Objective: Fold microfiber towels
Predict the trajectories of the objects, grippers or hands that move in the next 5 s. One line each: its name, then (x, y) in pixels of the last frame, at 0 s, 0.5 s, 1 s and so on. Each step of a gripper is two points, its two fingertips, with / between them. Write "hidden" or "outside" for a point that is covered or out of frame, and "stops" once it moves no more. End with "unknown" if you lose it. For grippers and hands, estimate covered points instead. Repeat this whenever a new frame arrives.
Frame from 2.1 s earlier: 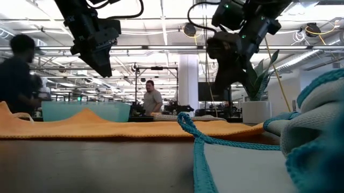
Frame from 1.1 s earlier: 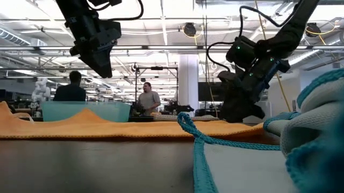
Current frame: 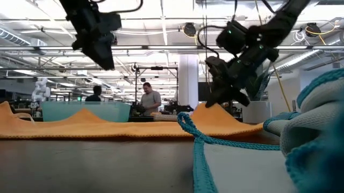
orange microfiber towel: (131, 125) (136, 119) (107, 121) (96, 123) (96, 123) (96, 123) (96, 123) (96, 123) (96, 123) (96, 123) (112, 123)
robot's left gripper: (108, 70)/(113, 69) (69, 51)/(73, 50) (65, 50)/(69, 48) (63, 50)/(67, 49) (64, 55)/(64, 52) (132, 52)/(129, 44) (156, 91)/(153, 86) (125, 88)/(122, 85) (106, 58)/(106, 55) (120, 108)/(115, 109) (132, 124)/(131, 126)
robot's right gripper: (207, 107)/(207, 107) (177, 79)/(177, 79) (94, 68)/(94, 68) (71, 86)/(76, 93) (89, 43)/(94, 57) outside/(180, 5) outside/(222, 7) (210, 41)/(213, 56) (172, 25)/(173, 39) outside outside

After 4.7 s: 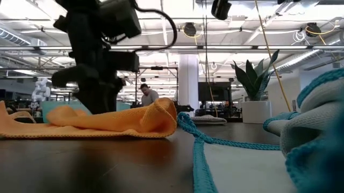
orange microfiber towel: (96, 123) (123, 122) (140, 122) (140, 122) (146, 123) (159, 123) (164, 123) (164, 123) (164, 123) (169, 123) (175, 123)
robot's left gripper: (113, 124)/(107, 126) (139, 120)/(141, 121) (136, 38)/(139, 34) (117, 7)/(119, 2) (114, 8)/(116, 2) (111, 18)/(113, 13) (124, 70)/(125, 68) (130, 114)/(129, 116) (128, 118)/(128, 119) (127, 119)/(127, 120) (132, 118)/(133, 119)
robot's right gripper: outside outside (188, 36)/(189, 45) (131, 88)/(131, 88) (133, 129)/(133, 129) (220, 130)/(220, 130) (218, 73)/(218, 73) (224, 43)/(224, 43) (212, 82)/(212, 82) (226, 137)/(226, 137) (247, 134)/(247, 134)

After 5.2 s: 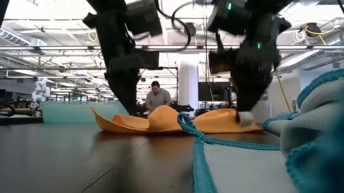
orange microfiber towel: (177, 122) (177, 123) (176, 123) (176, 123) (176, 123) (176, 123) (176, 123) (176, 123) (173, 118) (168, 112) (168, 112)
robot's left gripper: (132, 113)/(134, 113) (146, 95)/(148, 88) (150, 104)/(153, 95) (153, 109)/(158, 97) (155, 110)/(163, 91) (157, 108)/(167, 87) (158, 123)/(169, 105) (162, 114)/(162, 113) (149, 70)/(149, 70) (138, 78)/(138, 78) (141, 77)/(141, 77)
robot's right gripper: (240, 121)/(240, 121) (244, 78)/(244, 78) (250, 69)/(250, 69) (251, 68)/(251, 68) (247, 65)/(247, 65) (246, 60)/(246, 60) (246, 60)/(246, 60) (240, 65)/(240, 65) (220, 83)/(221, 85) (209, 101)/(211, 108) (210, 113)/(211, 120)

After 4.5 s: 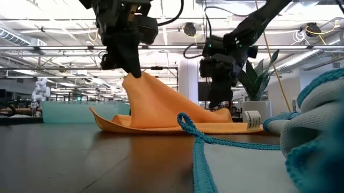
orange microfiber towel: (168, 112) (168, 112) (168, 112) (168, 112) (168, 112) (168, 112) (168, 112) (170, 111) (175, 111) (178, 111) (182, 110)
robot's left gripper: (138, 78)/(138, 78) (141, 77)/(141, 77) (141, 77)/(141, 77) (140, 77)/(140, 76) (140, 77)/(140, 76) (140, 77)/(141, 76) (139, 77)/(140, 75) (137, 77)/(137, 77) (125, 83)/(125, 82) stops
robot's right gripper: (209, 101)/(211, 108) (210, 113)/(211, 120) (203, 112)/(203, 119) (212, 108)/(213, 113) (208, 109)/(209, 116) (216, 118)/(217, 124) (210, 116)/(210, 119) (206, 111)/(206, 111) (226, 95)/(226, 95) (240, 94)/(240, 94) (230, 72)/(230, 72)

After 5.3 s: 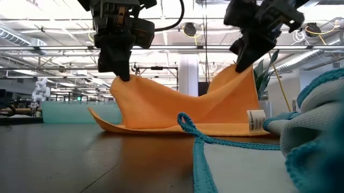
orange microfiber towel: (185, 108) (190, 110) (192, 113) (195, 115) (196, 118) (190, 120) (185, 121) (182, 121) stops
robot's left gripper: (126, 81)/(126, 81) (132, 79)/(133, 78) (132, 79)/(133, 78) (130, 79)/(130, 75) (154, 92)/(157, 89) (148, 118)/(149, 117) (147, 123)/(151, 125) (143, 117)/(147, 118) (140, 95)/(145, 95) stops
robot's right gripper: (237, 72)/(237, 72) (254, 81)/(254, 81) (256, 69)/(256, 69) (287, 108)/(285, 108) (266, 85)/(260, 86) (229, 28)/(228, 30) (224, 25)/(224, 27) (237, 61)/(237, 63) (233, 94)/(235, 98) (234, 112)/(238, 119) (223, 111)/(225, 117)

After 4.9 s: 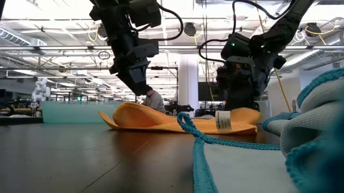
orange microfiber towel: (181, 121) (184, 118) (199, 113) (198, 120) (197, 124) stops
robot's left gripper: (140, 96)/(145, 95) (140, 96)/(145, 95) (138, 96)/(143, 95) (139, 96)/(143, 95) (129, 99)/(135, 98) (111, 96)/(121, 91) (113, 91)/(115, 84) (122, 92)/(112, 93) (125, 109)/(113, 112) (126, 113)/(114, 117) (127, 113)/(114, 116)
robot's right gripper: (225, 111)/(228, 119) (220, 103)/(220, 104) (240, 67)/(240, 67) (261, 105)/(259, 109) (267, 71)/(258, 91) (240, 38)/(236, 55) (240, 39)/(236, 56) (242, 43)/(238, 59) (243, 46)/(241, 62) stops

